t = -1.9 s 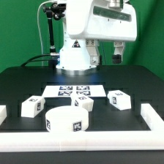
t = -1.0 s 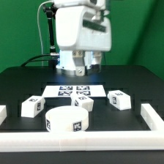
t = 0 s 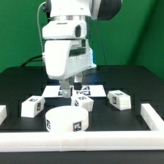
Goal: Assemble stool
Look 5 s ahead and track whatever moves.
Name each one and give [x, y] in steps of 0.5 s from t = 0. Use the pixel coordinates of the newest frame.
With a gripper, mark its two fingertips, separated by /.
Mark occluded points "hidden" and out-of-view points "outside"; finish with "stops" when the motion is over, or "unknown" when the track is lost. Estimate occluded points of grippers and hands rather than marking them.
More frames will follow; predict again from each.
round white stool seat: [67, 120] [67, 120] [67, 120] [67, 120] [67, 120] [67, 120] [65, 121] [65, 121] [82, 122] [104, 124] [119, 126]
gripper: [67, 96]/[76, 90] [67, 96]/[73, 90] [65, 99]/[68, 92] [64, 108]/[66, 99] [64, 114]/[65, 104] [65, 116]/[67, 106] [66, 111]/[66, 111] [66, 111]/[66, 111] [78, 112]/[78, 112] [103, 115]/[103, 114] [119, 116]/[119, 116]

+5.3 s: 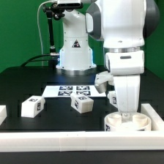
gripper: [126, 117]/[126, 116] [128, 117]/[128, 116] [124, 116]/[123, 107] [121, 98]/[123, 91] [116, 87]/[124, 82] [111, 88]/[127, 83] [109, 89]/[132, 85] [114, 94]/[136, 90] [113, 93]/[135, 88] [113, 94]/[134, 89] [111, 96]/[132, 93]

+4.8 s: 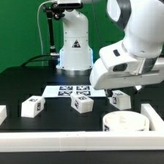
white stool leg with tags: [119, 100] [119, 100] [119, 100] [119, 100] [119, 100] [120, 97] [120, 80] [121, 85] [122, 87] [123, 88] [125, 82]
gripper: [111, 96]/[132, 93] [109, 95]/[130, 92] [111, 100]/[131, 96] [112, 104]/[133, 100] [114, 105]/[131, 102] [118, 105]/[128, 102] [117, 83]/[128, 80] [119, 89]/[130, 85] [120, 84]/[132, 81] [121, 88]/[133, 86] [121, 74]/[134, 73]

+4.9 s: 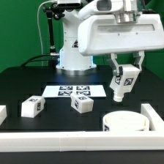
round white stool seat: [126, 126] [126, 126] [126, 126] [126, 126] [126, 126] [126, 126] [126, 126] [126, 125] [125, 125] [124, 124] [123, 124]
white stool leg with tags: [125, 81] [126, 85] [127, 87] [132, 89] [138, 95] [137, 96] [136, 102] [135, 105] [133, 107] [132, 110] [131, 111]
gripper: [121, 76]/[134, 75] [112, 74]/[126, 74] [125, 77]/[139, 77] [124, 80]/[138, 79] [134, 87]/[148, 85] [133, 88]/[147, 86] [132, 94]/[146, 92] [130, 97]/[143, 95] [130, 100]/[144, 97] [128, 103]/[141, 101] [124, 105]/[137, 103]

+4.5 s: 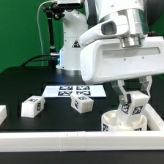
round white stool seat: [124, 124] [123, 124] [121, 125] stops
white stool leg with tags: [132, 110] [131, 111] [130, 112] stops
gripper: [128, 103]/[141, 101] [124, 105]/[137, 103] [118, 105]/[141, 102] [114, 99]/[140, 97] [114, 93]/[140, 90] [119, 94]/[144, 88] [125, 95]/[148, 86] [120, 96]/[142, 89] [122, 97]/[146, 91] [117, 97]/[144, 93] [116, 106]/[142, 101]

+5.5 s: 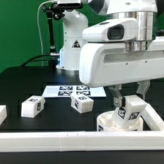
round white stool seat: [120, 125] [120, 125] [125, 125] [130, 125] [130, 124] [130, 125] [130, 125] [130, 125] stops
white stool leg with tags: [129, 113] [128, 114] [128, 114] [128, 114] [127, 113] [127, 112] [133, 112] stops
gripper: [121, 106]/[137, 103] [122, 106]/[136, 103] [117, 106]/[134, 104] [119, 106]/[137, 104] [119, 104]/[136, 104] [122, 103]/[135, 104] [131, 102]/[141, 104] [141, 102]/[145, 105] [142, 101]/[144, 106] [132, 92]/[139, 95] [126, 94]/[142, 96]

